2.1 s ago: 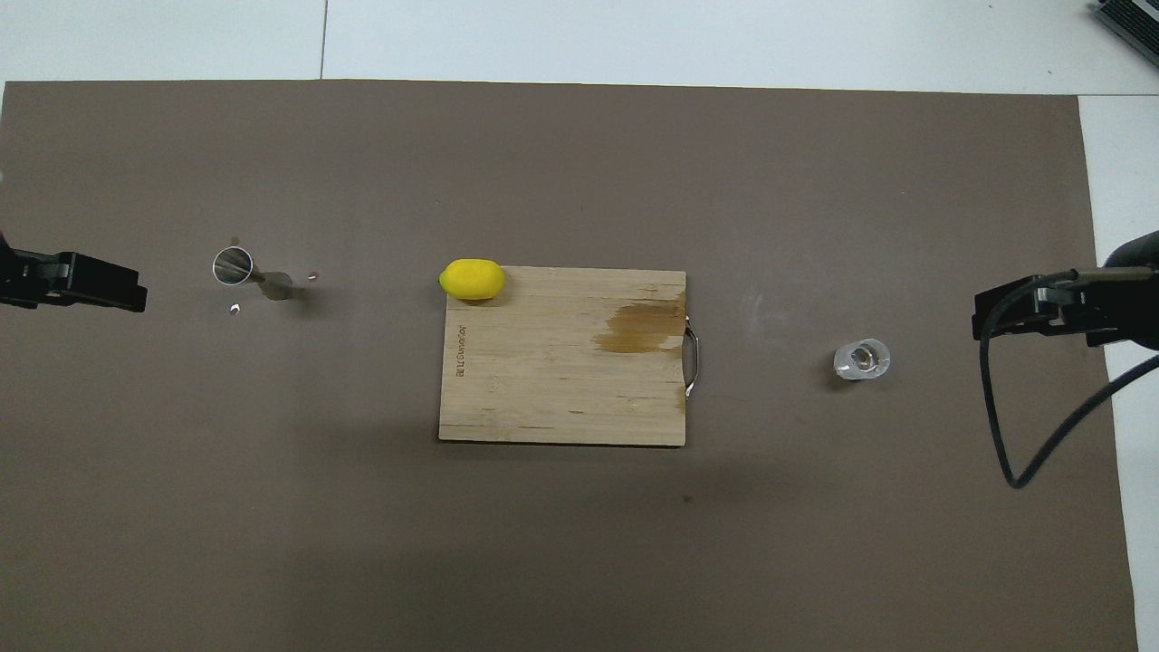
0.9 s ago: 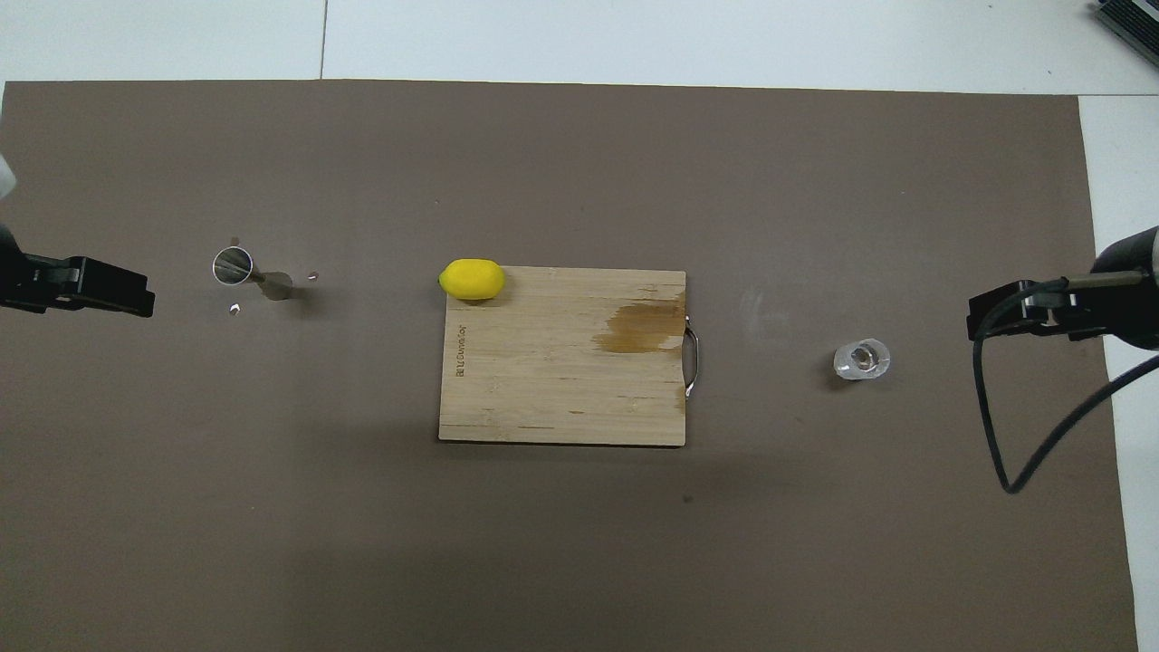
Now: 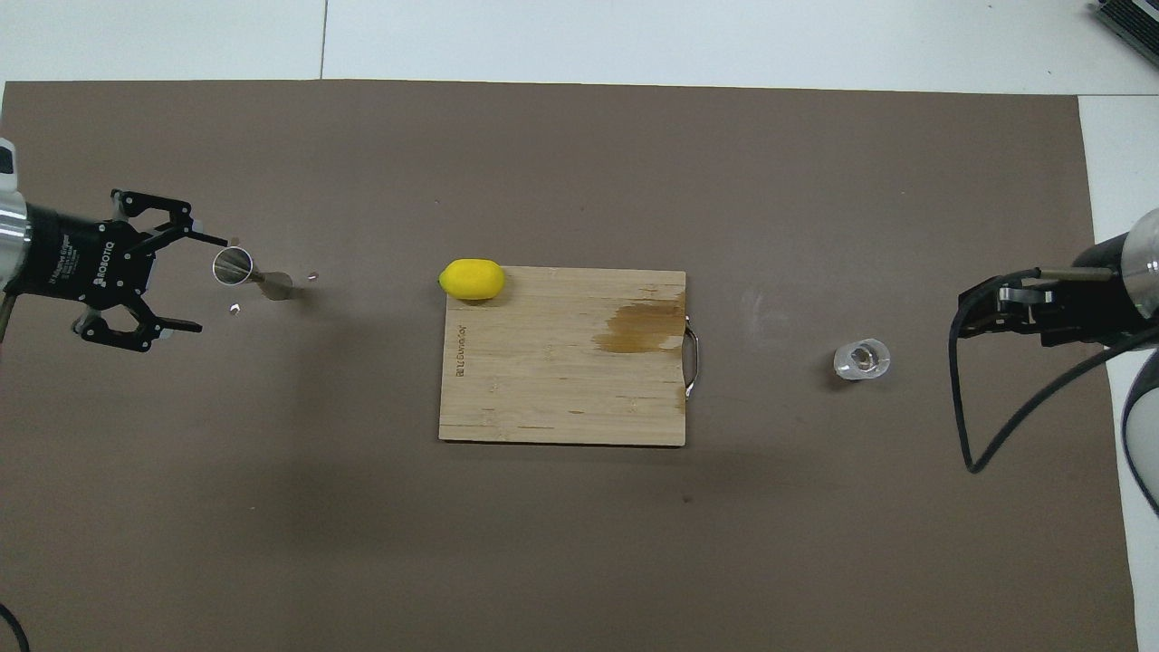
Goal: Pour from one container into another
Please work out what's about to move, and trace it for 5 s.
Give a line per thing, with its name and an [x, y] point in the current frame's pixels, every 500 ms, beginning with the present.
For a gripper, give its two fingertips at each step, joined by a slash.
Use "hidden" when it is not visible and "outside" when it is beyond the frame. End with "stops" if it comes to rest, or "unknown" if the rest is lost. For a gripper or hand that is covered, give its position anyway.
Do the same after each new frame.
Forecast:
steel jigger: [252, 273] [252, 273] [252, 273] [252, 273] [252, 273] [252, 273] [252, 273] [253, 272] [295, 255] [407, 258] [544, 283]
robot's left gripper: [217, 243]/[195, 321] [191, 234]/[211, 307] [206, 249]/[231, 311] [217, 255]/[243, 312] [213, 246]/[242, 300] [222, 241]/[251, 293] [224, 241]/[252, 289] [234, 249]/[251, 278] [261, 228]/[276, 261] [425, 227]/[434, 265] [578, 247]/[592, 284]
robot's right gripper: [1045, 332]/[967, 324] [1055, 332]/[954, 322] [1054, 324]/[955, 315] [1053, 301]/[954, 292] [1047, 301]/[950, 292] [1031, 302]/[933, 295] stops

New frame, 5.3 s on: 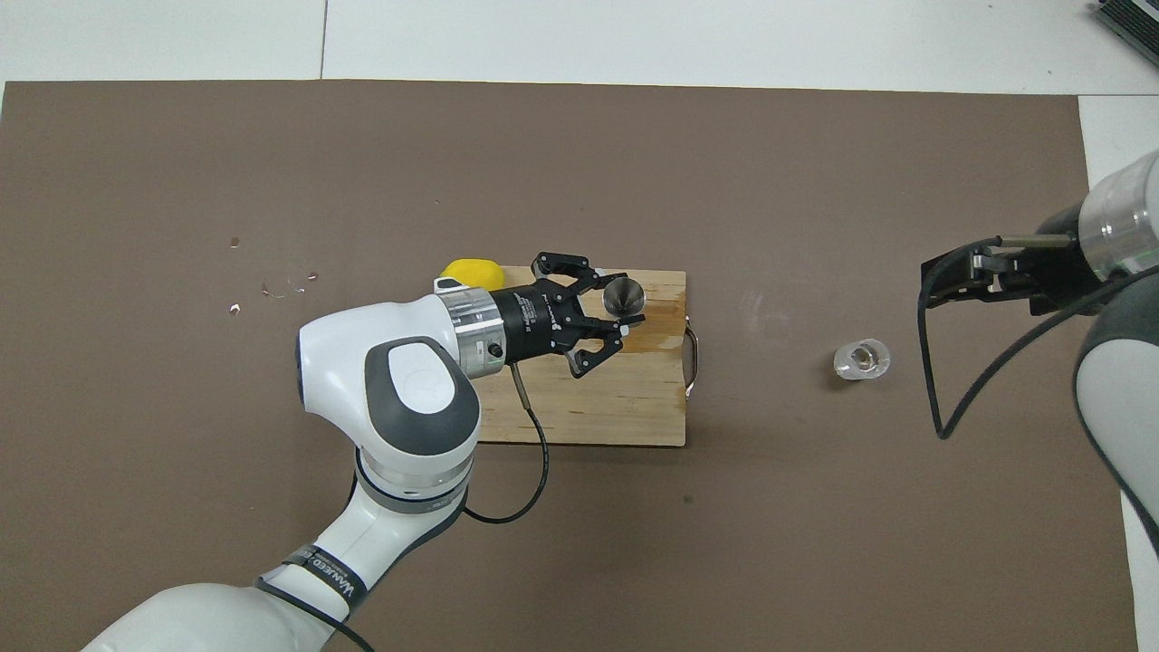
steel jigger: [623, 297] [633, 311] [638, 320] [642, 329] stops
robot's left gripper: [623, 276]/[639, 312] [631, 295]/[647, 329] [645, 304]/[661, 339] [642, 304]/[658, 339] [631, 281]/[660, 345] [612, 233]/[647, 306] [484, 160]/[504, 241] [374, 156]/[363, 235] [291, 202]/[247, 269] [262, 282]/[181, 304] [189, 308]/[94, 314]
robot's right gripper: [1032, 302]/[933, 295] [1032, 303]/[933, 293] [1037, 310]/[946, 281] [991, 325]/[926, 269] [962, 340]/[932, 267] [942, 345]/[922, 276] [935, 370]/[929, 303] [898, 381]/[901, 317] [872, 388]/[884, 327] [855, 388]/[871, 330] [838, 384]/[853, 327]

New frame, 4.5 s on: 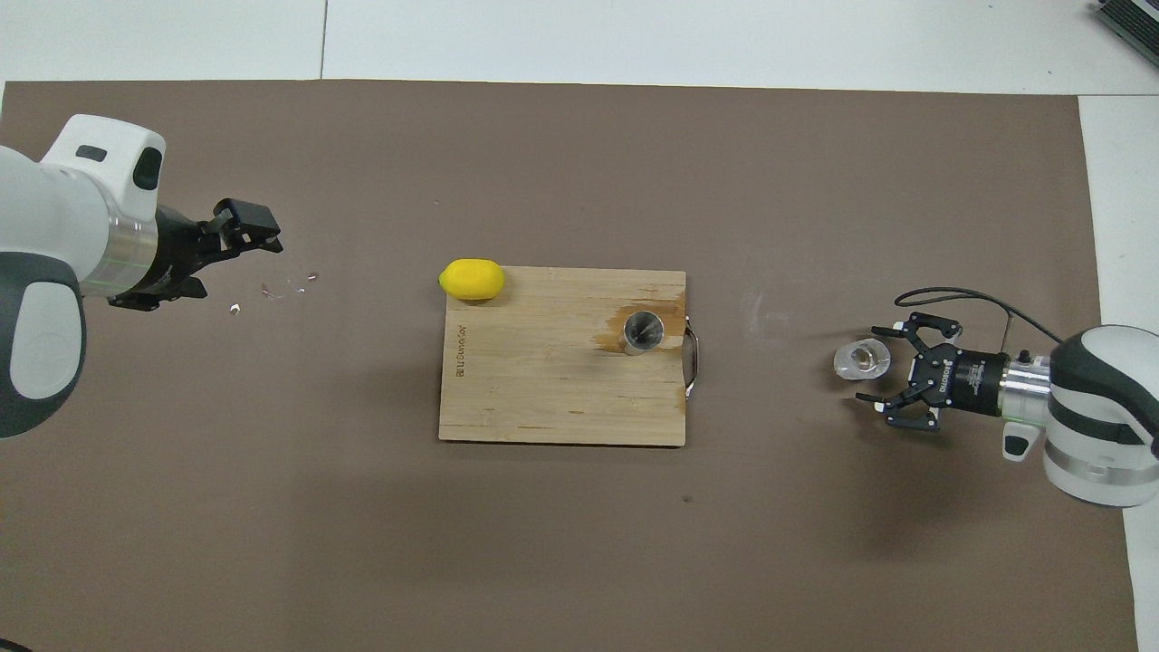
small clear glass: [862, 360] [862, 360] [862, 360] [862, 357] [853, 345] [810, 336] [774, 330] [732, 311] [709, 296] [700, 294] [683, 307]
robot's left gripper: [263, 278]/[184, 302] [192, 308]/[97, 314] [170, 316]/[69, 322] stops
robot's right gripper: [856, 389]/[871, 330] [838, 384]/[853, 327] [841, 383]/[857, 328] [842, 369]/[851, 338] [835, 359]/[845, 327] [786, 354]/[788, 318] [741, 347]/[740, 310] [717, 332]/[716, 294] [701, 316]/[702, 278] [697, 319]/[696, 282] [683, 329]/[678, 292]

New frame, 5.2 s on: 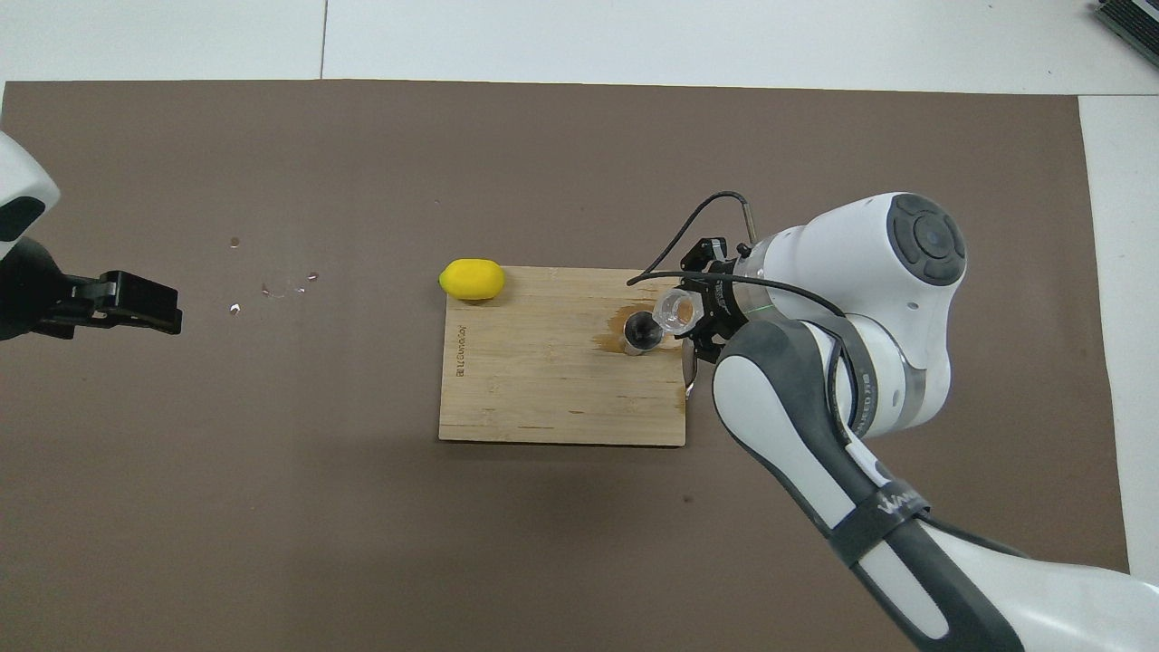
small clear glass: [677, 312] [672, 321] [671, 319] [669, 318] [669, 316] [674, 313] [681, 306] [705, 291] [777, 284] [816, 299] [833, 313]
robot's right gripper: [684, 331]/[678, 294] [685, 335]/[676, 298] [689, 328]/[678, 292] [688, 328]/[675, 293] [688, 328]/[675, 292] [692, 325]/[680, 290] [690, 324]/[682, 287] [706, 312]/[704, 274] [764, 308]/[767, 272] [800, 320]/[803, 286] [817, 330]/[819, 297]

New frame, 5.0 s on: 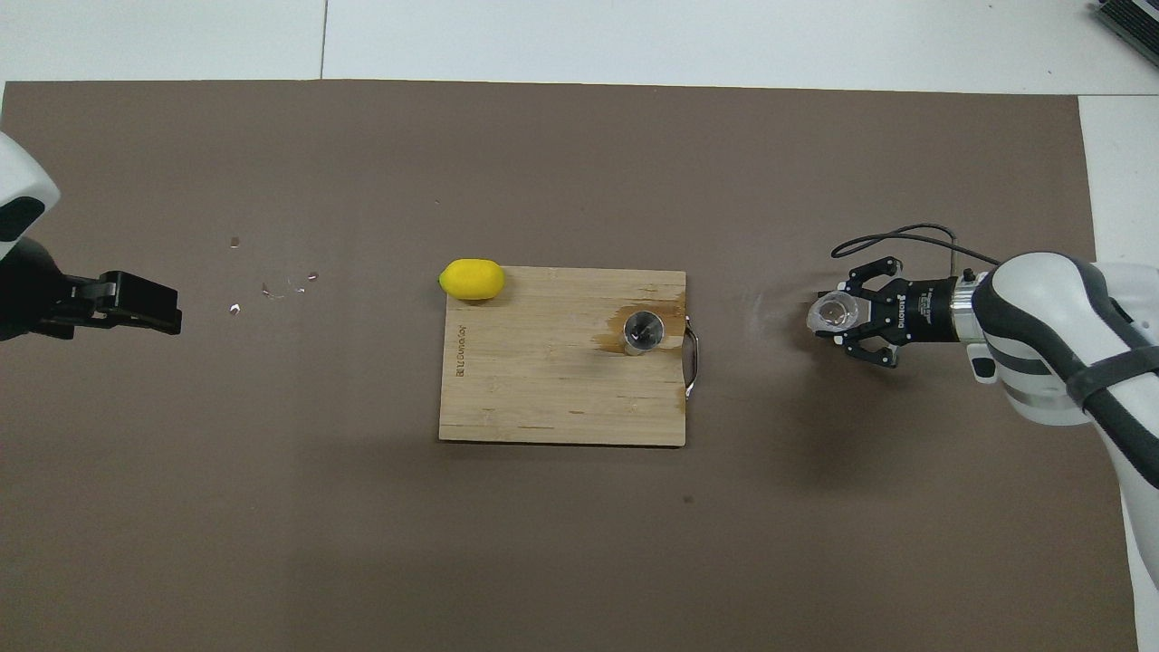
small clear glass: [833, 313] [861, 326] [874, 329] stops
robot's right gripper: [818, 330]/[820, 297] [846, 342]/[848, 309] [860, 345]/[862, 312] [898, 368]/[900, 307] [945, 380]/[930, 319] [948, 365]/[918, 307] [889, 369]/[835, 325] [917, 354]/[847, 322] [1011, 316]/[924, 289] [1055, 330]/[959, 311] [1052, 330]/[956, 318]

